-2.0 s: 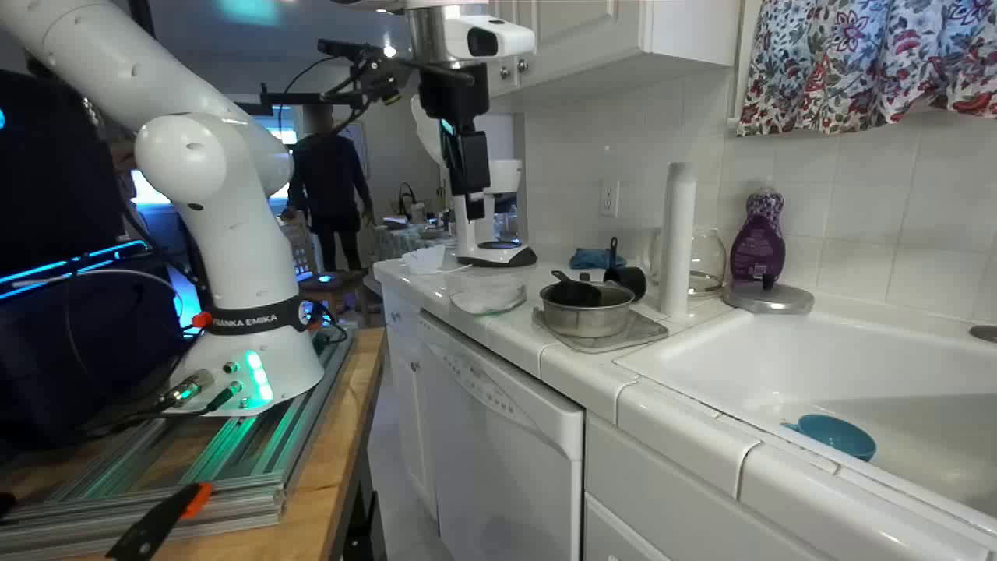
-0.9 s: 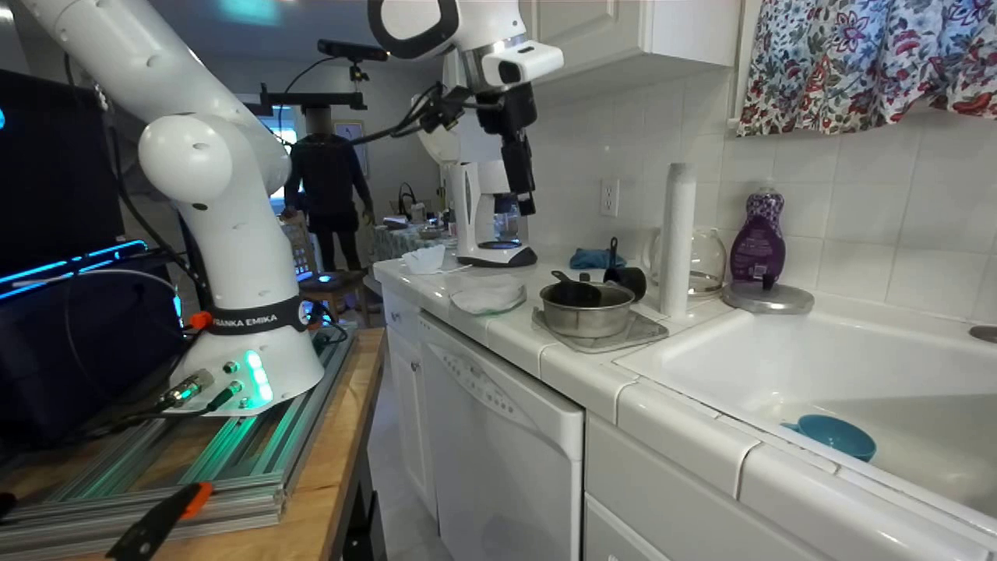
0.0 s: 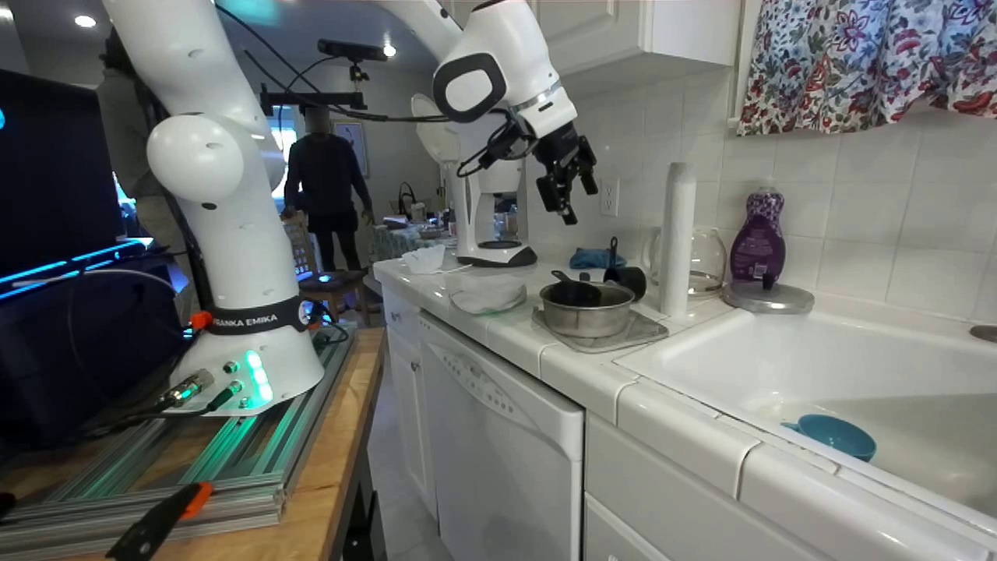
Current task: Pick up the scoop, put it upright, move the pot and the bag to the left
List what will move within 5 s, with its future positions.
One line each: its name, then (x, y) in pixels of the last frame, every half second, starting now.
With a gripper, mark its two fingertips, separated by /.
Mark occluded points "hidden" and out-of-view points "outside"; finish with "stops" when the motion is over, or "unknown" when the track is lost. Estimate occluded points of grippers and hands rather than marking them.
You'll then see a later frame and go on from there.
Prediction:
gripper: (573, 223)/(593, 195) (577, 226)/(598, 198) (583, 226)/(604, 198) (585, 234)/(612, 209) (583, 233)/(614, 214) (587, 230)/(619, 214) (591, 243)/(622, 229) (596, 251)/(618, 241) (605, 250)/(620, 243) stops

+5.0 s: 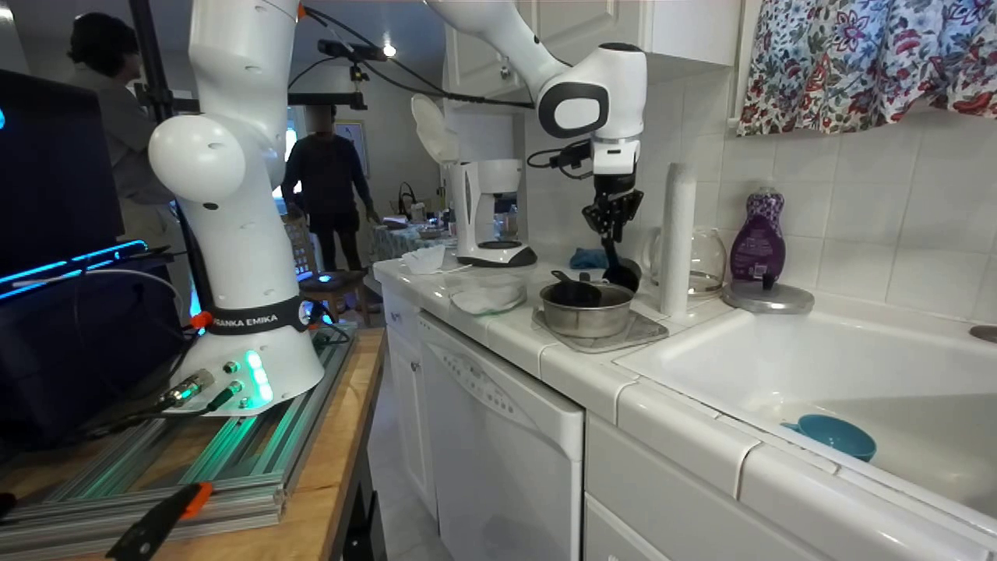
black measuring scoop: (620, 270) (604, 277) (589, 277) (583, 277) (583, 277) (583, 277) (583, 277) (583, 277) (583, 277) (582, 274) (581, 268)
gripper: (607, 247)/(617, 242) (603, 245)/(616, 239) (569, 245)/(591, 237) (554, 262)/(569, 254) (558, 271)/(567, 260) (550, 279)/(559, 266) (547, 287)/(555, 275) (551, 290)/(557, 280) (549, 291)/(553, 283) stops

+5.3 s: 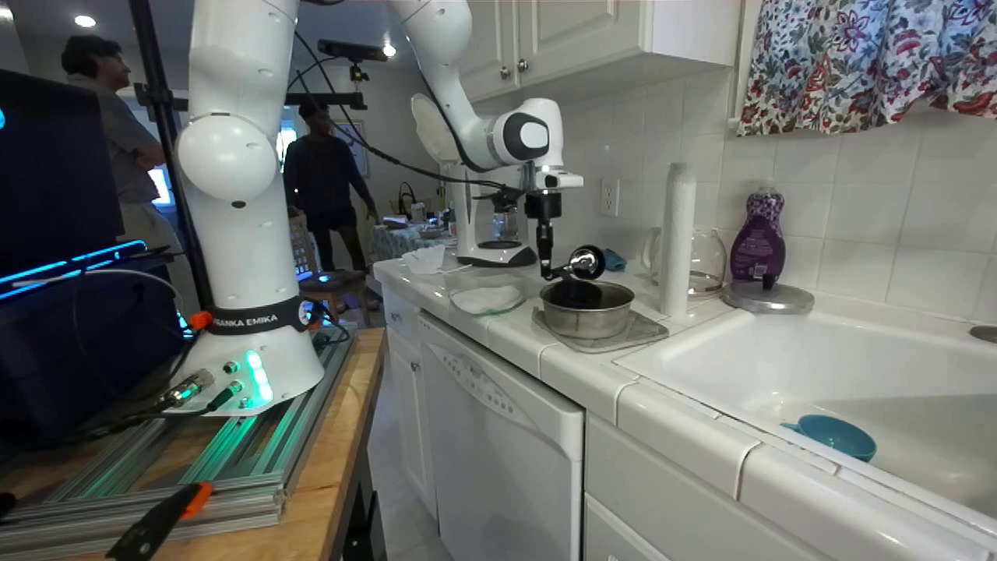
black measuring scoop: (580, 263) (579, 256) (578, 248) (583, 256) (588, 243) (591, 235) (593, 234) (595, 233) (592, 240) (597, 243) (603, 240)
gripper: (548, 276)/(548, 276) (545, 243)/(544, 244) (547, 252)/(546, 253) (559, 263)/(558, 264) (567, 241)/(566, 242) (573, 231)/(572, 232) (573, 231)/(572, 232) (578, 225)/(577, 226) (581, 228)/(580, 229) (588, 232)/(587, 234) (593, 228)/(593, 230)

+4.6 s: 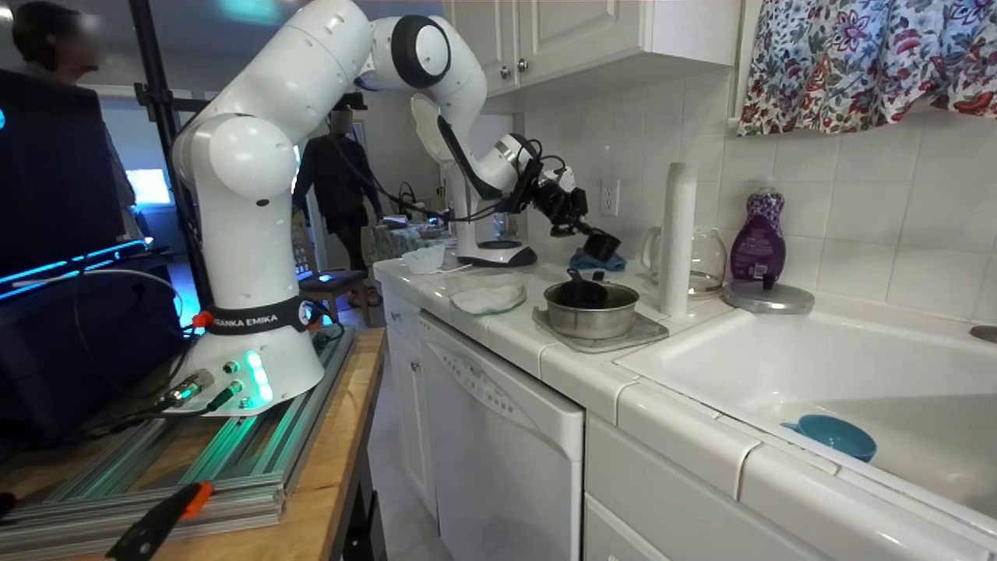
black measuring scoop: (598, 243) (605, 240) (611, 246) (612, 265) stops
gripper: (590, 230)/(589, 231) (594, 229)/(593, 230) (595, 237)/(594, 239) (595, 257)/(595, 258) (599, 260)/(599, 261) (601, 259)/(601, 260) (611, 249)/(611, 251) (616, 250)/(616, 252) (617, 237)/(610, 255) (607, 218)/(592, 249) (601, 212)/(582, 236)

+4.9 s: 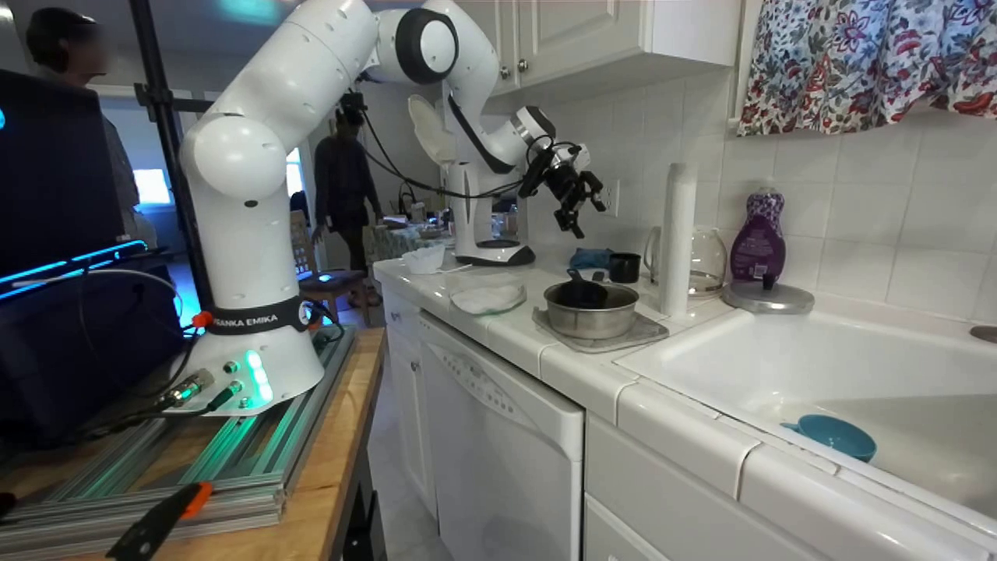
gripper: (602, 210)/(584, 236) (570, 236)/(552, 248) (528, 232)/(517, 234) (507, 240)/(505, 241) (516, 231)/(497, 236) (525, 228)/(502, 234) (543, 254)/(513, 262) (551, 291)/(515, 293) (557, 309)/(518, 308) (563, 302)/(521, 302) (557, 285)/(515, 287)

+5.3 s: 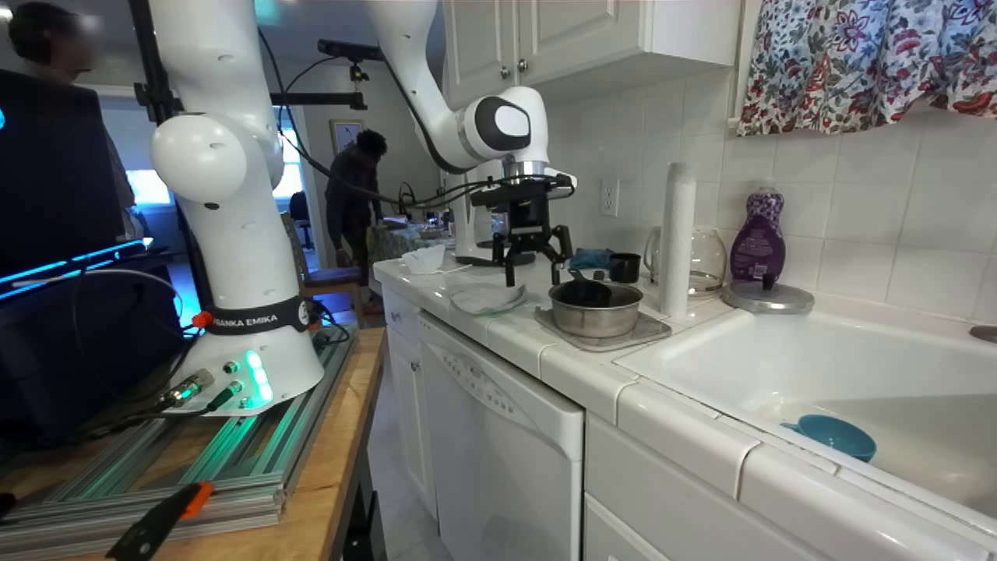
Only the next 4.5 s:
black measuring scoop: (586, 293) (586, 293) (585, 293) (580, 291) (583, 289) (581, 278) (572, 260) (563, 254) (558, 266) (559, 264)
metal pot: (595, 310) (595, 310) (594, 310) (589, 307) (592, 303) (590, 286) (580, 264) (569, 259) (564, 272) (565, 268)
gripper: (556, 284)/(514, 286) (557, 290)/(515, 292) (558, 298)/(526, 300) (554, 297)/(545, 298) (555, 295)/(552, 296) (554, 280)/(551, 281) (550, 260)/(547, 261) (540, 258)/(537, 260) (535, 269)/(532, 271) (537, 268)/(534, 269)

